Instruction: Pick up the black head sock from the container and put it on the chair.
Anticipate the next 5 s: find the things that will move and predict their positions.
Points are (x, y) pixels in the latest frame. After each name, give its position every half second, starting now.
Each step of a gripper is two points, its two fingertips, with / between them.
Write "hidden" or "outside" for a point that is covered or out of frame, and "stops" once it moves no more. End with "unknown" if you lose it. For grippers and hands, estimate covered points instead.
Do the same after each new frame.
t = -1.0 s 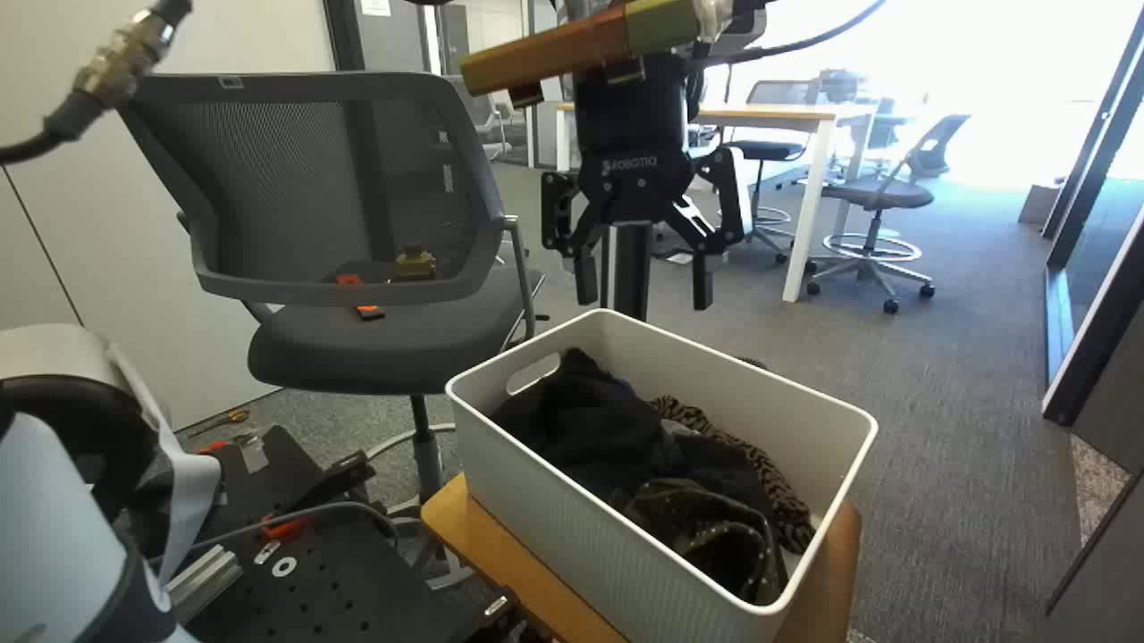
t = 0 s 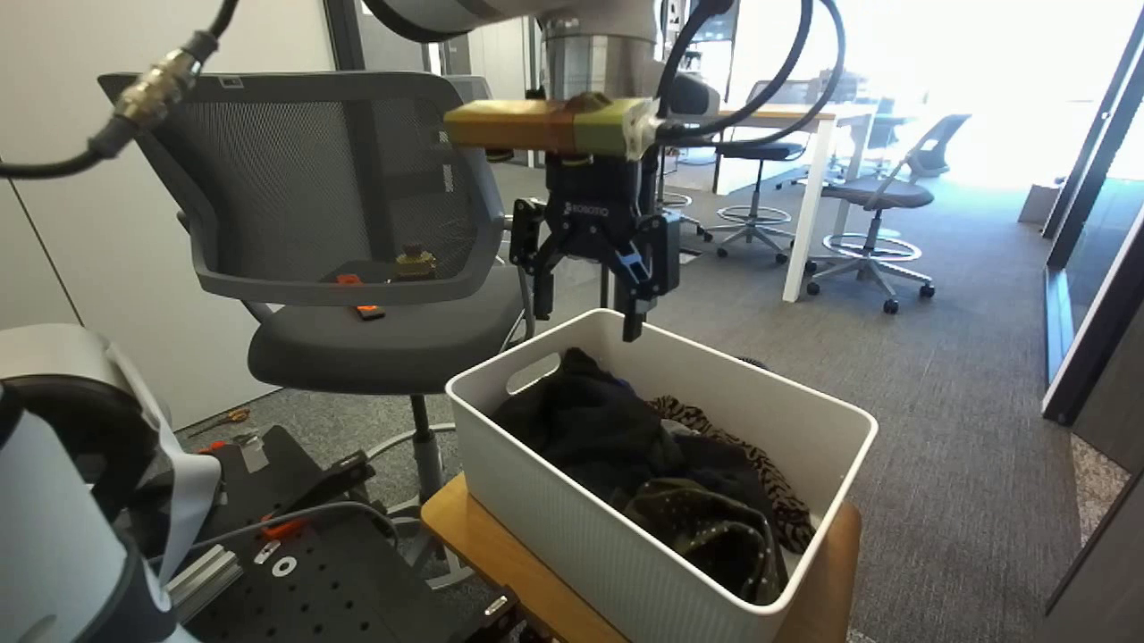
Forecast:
black head sock: (576, 425) (576, 425) (576, 425) (576, 425) (574, 424) (567, 413) (551, 379) (535, 280) (459, 204) (378, 129) (304, 66)
gripper: (632, 337)/(548, 316) (605, 386)/(551, 348) (608, 429)/(570, 386) (608, 445)/(580, 406) (599, 439)/(589, 424) (587, 414)/(584, 408) (585, 338)/(580, 333) (561, 220)/(554, 218) (466, 75)/(457, 77) outside outside

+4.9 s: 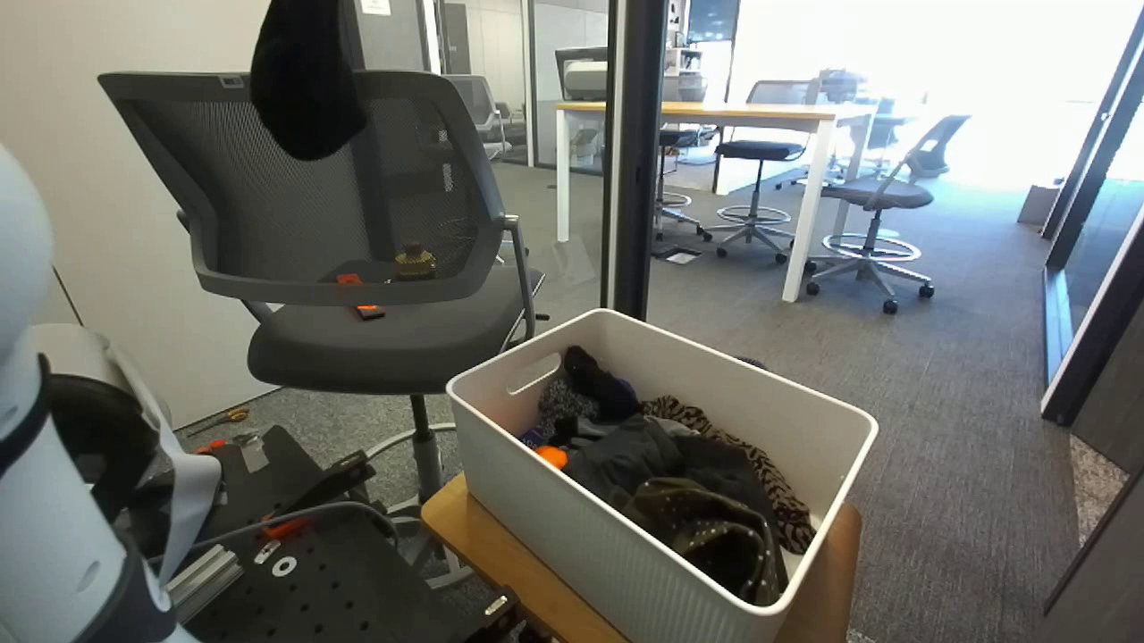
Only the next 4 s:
black head sock: (307, 64) (279, 80) (277, 91) (287, 100) stops
gripper: outside (295, 3)/(285, 3) (317, 32)/(306, 32) (346, 26)/(290, 23) (388, 8)/(307, 3) outside (530, 11)/(437, 20) (468, 10)/(374, 23) outside

